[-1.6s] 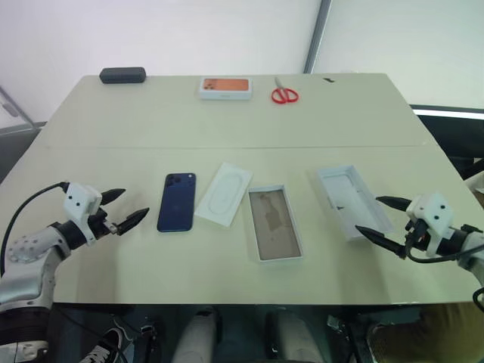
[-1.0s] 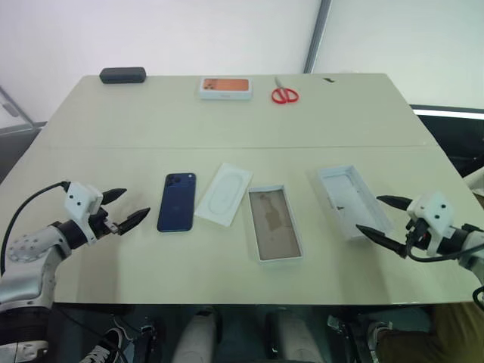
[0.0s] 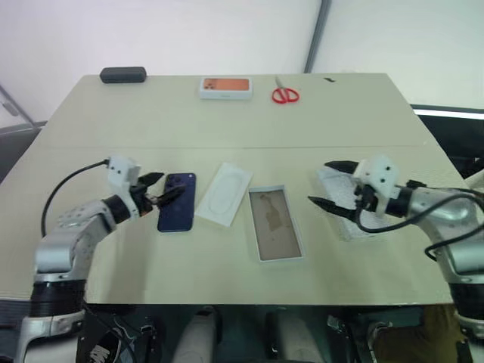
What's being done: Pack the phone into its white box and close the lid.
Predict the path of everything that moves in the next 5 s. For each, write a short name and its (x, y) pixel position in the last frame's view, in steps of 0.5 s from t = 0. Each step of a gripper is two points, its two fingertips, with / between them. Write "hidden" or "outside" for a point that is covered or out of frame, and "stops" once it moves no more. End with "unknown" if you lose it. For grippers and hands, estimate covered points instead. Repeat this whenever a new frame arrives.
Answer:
white insert tray: (224, 194) (224, 194) (224, 194) (226, 195) (231, 197) (237, 200) (234, 195) (231, 186) (236, 184) (242, 173) (253, 179)
white box base: (275, 224) (275, 224) (275, 224) (276, 224) (278, 224) (280, 224) (280, 224) (278, 220) (275, 211) (262, 189) (261, 190)
left gripper: (164, 174)/(186, 187) (194, 179)/(206, 187) (223, 184)/(226, 187) (236, 182)/(234, 185) (237, 188)/(235, 190) (229, 199)/(228, 200) (224, 194)/(224, 196) (221, 186)/(221, 188) (226, 184)/(225, 185) (231, 174)/(231, 176) (242, 180)/(241, 181)
right gripper: (324, 164)/(307, 197) (315, 168)/(299, 199) (306, 172)/(291, 202) (305, 170)/(289, 201) (306, 168)/(289, 199) (305, 168)/(289, 199) (298, 192)/(287, 226) (282, 232)/(281, 260) (271, 242)/(271, 245) (261, 212)/(260, 218) (288, 193)/(283, 214)

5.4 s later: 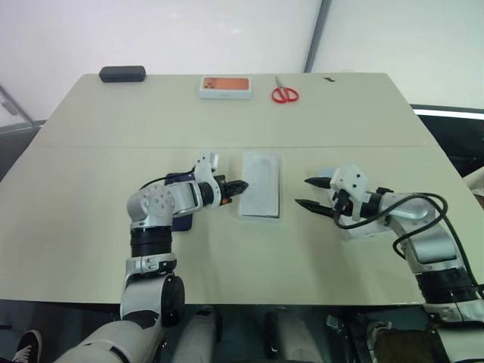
left gripper: (249, 184)/(247, 186) (246, 186)/(245, 189) (243, 189)/(242, 192) (235, 187)/(236, 191) (203, 164)/(216, 173) (207, 169)/(220, 179) (210, 169)/(223, 179) (160, 180)/(166, 181) (160, 200)/(157, 203) (168, 201)/(165, 205) (177, 202)/(173, 207)
right gripper: (304, 181)/(294, 200) (296, 176)/(286, 195) (287, 170)/(277, 188) (270, 168)/(262, 184) (256, 182)/(254, 185) (258, 190)/(257, 193) (253, 194)/(253, 196) (213, 179)/(211, 181) (191, 199)/(190, 202) stops

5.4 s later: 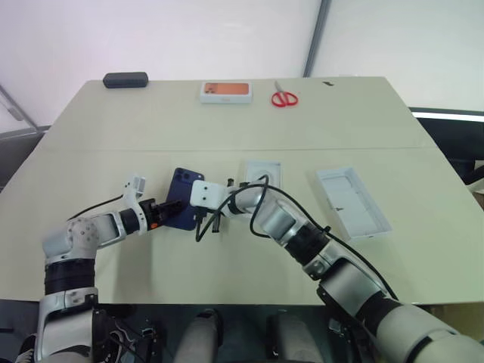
dark blue phone: (183, 199) (186, 189) (187, 182) (189, 178) (191, 171) (191, 164) (195, 169) (213, 187) (229, 199) (236, 202) (235, 204)
white insert tray: (262, 189) (260, 189) (257, 188) (256, 188) (253, 191) (239, 198) (231, 204) (234, 204) (235, 204) (235, 204) hidden
white box base: (262, 191) (260, 191) (257, 191) (256, 191) (253, 193) (239, 200) (231, 206) (234, 206) stops
left gripper: (184, 203)/(180, 209) (189, 194)/(185, 200) (191, 187)/(187, 193) (193, 184)/(190, 189) (194, 178)/(191, 184) (195, 171)/(191, 176) (199, 175)/(196, 180) (216, 193)/(213, 198) (227, 200)/(224, 206) (227, 203)/(224, 208) (219, 202)/(216, 206)
right gripper: (195, 199)/(194, 202) (216, 197)/(214, 207) (241, 196)/(237, 215) (252, 204)/(249, 219) (248, 213)/(247, 223) (234, 219)/(231, 241) (228, 220)/(223, 247) (258, 195)/(251, 221) (268, 184)/(260, 210) (263, 183)/(255, 210) (259, 185)/(252, 211)

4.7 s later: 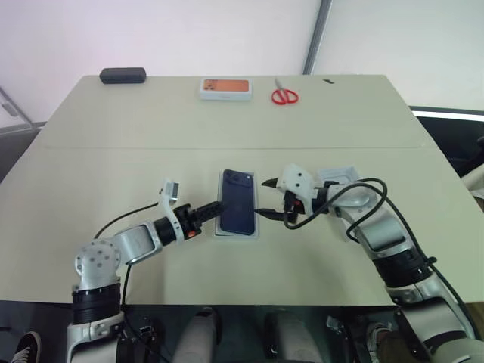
dark blue phone: (237, 202) (235, 204) (240, 203) (257, 201) (287, 198) stops
white box base: (235, 206) (235, 206) (240, 205) (258, 202) (287, 200) stops
left gripper: (225, 204)/(222, 209) (213, 200)/(211, 204) (213, 199)/(212, 201) (238, 199)/(237, 202) (267, 198)/(266, 200) (266, 197)/(265, 200) (256, 188)/(256, 189) (242, 179)/(241, 181) (213, 171)/(230, 184) (216, 175)/(226, 200) (227, 193)/(233, 223)
right gripper: (261, 184)/(253, 210) (259, 190)/(254, 207) (262, 199)/(261, 201) (278, 198)/(278, 201) (306, 194)/(306, 197) (306, 194)/(306, 197) (309, 174)/(309, 176) (312, 169)/(312, 172) (327, 178)/(312, 190) (346, 197)/(319, 208) (351, 204)/(326, 211)

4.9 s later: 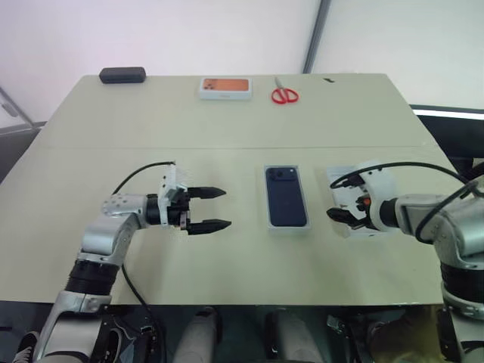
white box lid: (361, 203) (361, 203) (360, 201) (352, 198) (338, 151) (265, 154) (241, 173) (252, 189) (270, 185) (271, 187) (277, 187)
left gripper: (227, 193)/(232, 223) (228, 194)/(234, 224) (229, 192)/(237, 223) (230, 191)/(238, 222) (224, 180)/(235, 207) (207, 156)/(226, 175) (213, 162)/(227, 175) (240, 183)/(241, 185) (260, 183)/(261, 185) (252, 179)/(252, 181) (250, 174)/(250, 176)
right gripper: (352, 204)/(327, 212) (346, 203)/(321, 209) (337, 207)/(324, 209) (331, 212)/(328, 213) (313, 161)/(310, 163) (259, 164)/(256, 160) (238, 183)/(234, 180) (249, 190)/(244, 186) (278, 176)/(275, 174) (309, 177)/(309, 179) (306, 174)/(305, 177)

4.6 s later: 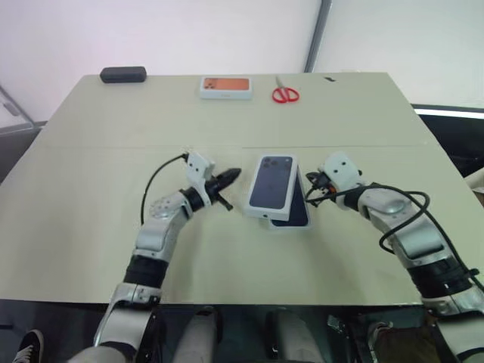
white box lid: (271, 187) (279, 187) (287, 187) (289, 187) (290, 188) (291, 190) (288, 194) (288, 197) stops
left gripper: (240, 169)/(241, 171) (252, 175)/(252, 177) (263, 177)/(263, 179) (265, 180)/(265, 182) (267, 183)/(267, 186) (267, 185)/(267, 188) (265, 191)/(265, 194) (259, 184)/(259, 186) (263, 176)/(264, 179) (271, 175)/(272, 177) (274, 173)/(274, 176)
right gripper: (306, 174)/(306, 176) (305, 174)/(305, 177) (307, 177)/(306, 179) (309, 178)/(308, 180) (311, 178)/(310, 180) (312, 181)/(311, 184) (309, 188)/(309, 191) (312, 180)/(312, 182) (308, 175)/(308, 177) (299, 182)/(298, 185) (292, 185)/(291, 187)

